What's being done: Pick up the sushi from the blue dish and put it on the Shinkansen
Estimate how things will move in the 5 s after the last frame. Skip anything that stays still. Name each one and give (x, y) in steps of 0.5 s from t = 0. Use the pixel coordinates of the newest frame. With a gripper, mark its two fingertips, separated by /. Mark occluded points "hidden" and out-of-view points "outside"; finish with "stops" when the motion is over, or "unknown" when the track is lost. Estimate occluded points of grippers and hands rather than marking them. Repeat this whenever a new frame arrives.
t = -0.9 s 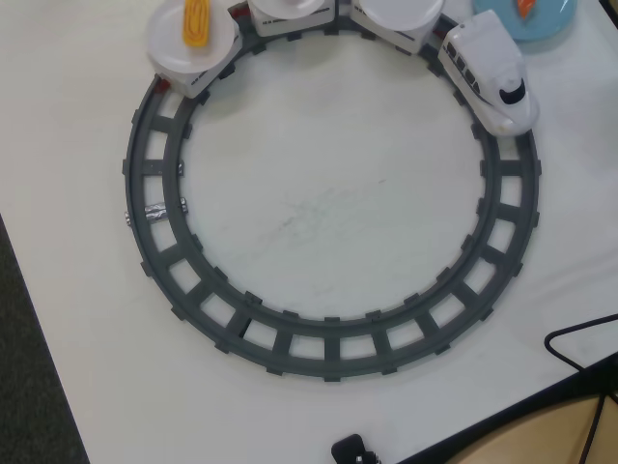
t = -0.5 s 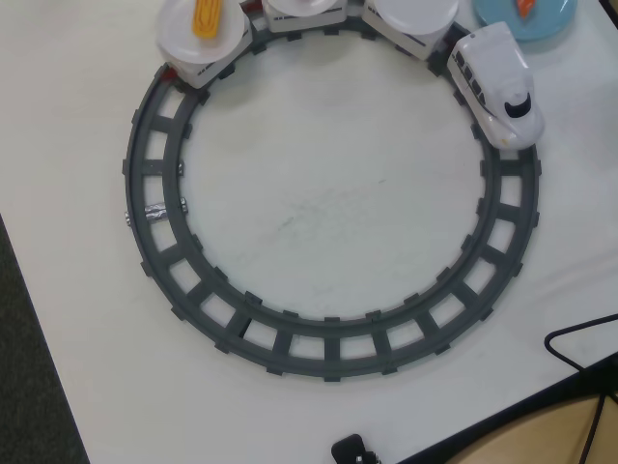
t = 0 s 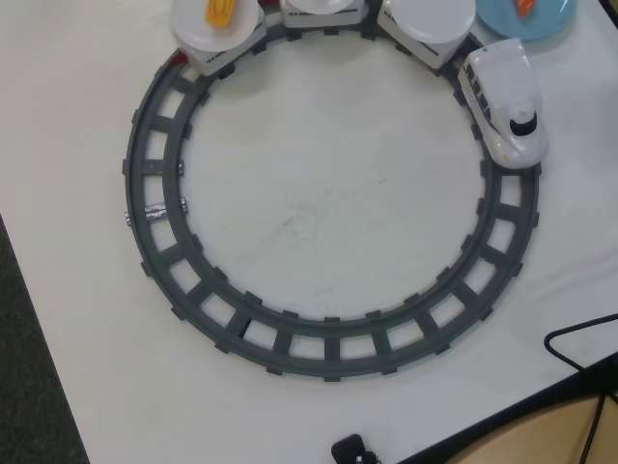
orange salmon sushi: (524, 2) (524, 2) (524, 2) (524, 2) (524, 2) (524, 2) (525, 1) hidden hidden (580, 38) (545, 102)
white toy Shinkansen train: (384, 46) (400, 52) (416, 60) (431, 68) (444, 77) (455, 88) (464, 99) (470, 111) (476, 123) (481, 135) (484, 147)
yellow egg sushi: (222, 3) (234, 1) (249, 0) hidden hidden hidden hidden hidden hidden hidden hidden
red and white octopus sushi: hidden hidden hidden hidden hidden hidden (431, 0) (445, 2) (462, 9) (476, 20) (490, 35)
white robot gripper: outside outside outside outside outside outside outside outside outside (569, 30)/(593, 33) (534, 95)/(558, 99)

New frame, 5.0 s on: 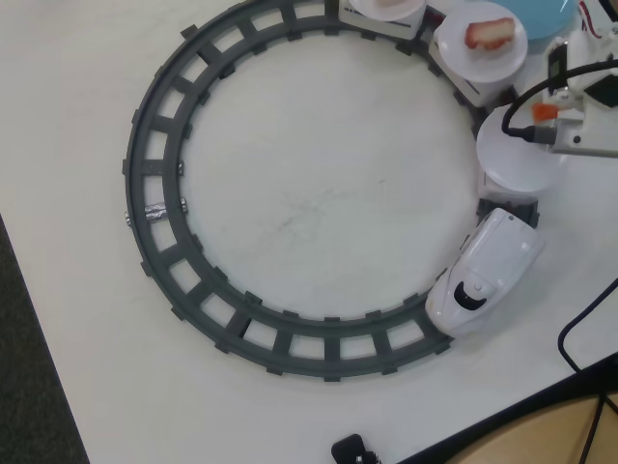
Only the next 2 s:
orange salmon sushi: (547, 100) (527, 134) (547, 174) (544, 217) (533, 227)
white toy Shinkansen train: (484, 146) (485, 158) (484, 169) (482, 180) (479, 191)
yellow egg sushi: hidden hidden (427, 1) (447, 4) (463, 14)
red and white octopus sushi: (490, 34) (501, 49) (512, 65) (521, 82) (528, 100)
white robot gripper: (536, 93)/(560, 97) (514, 129)/(539, 131) (528, 173)/(557, 169) (526, 220)/(555, 210) (514, 231)/(543, 220)

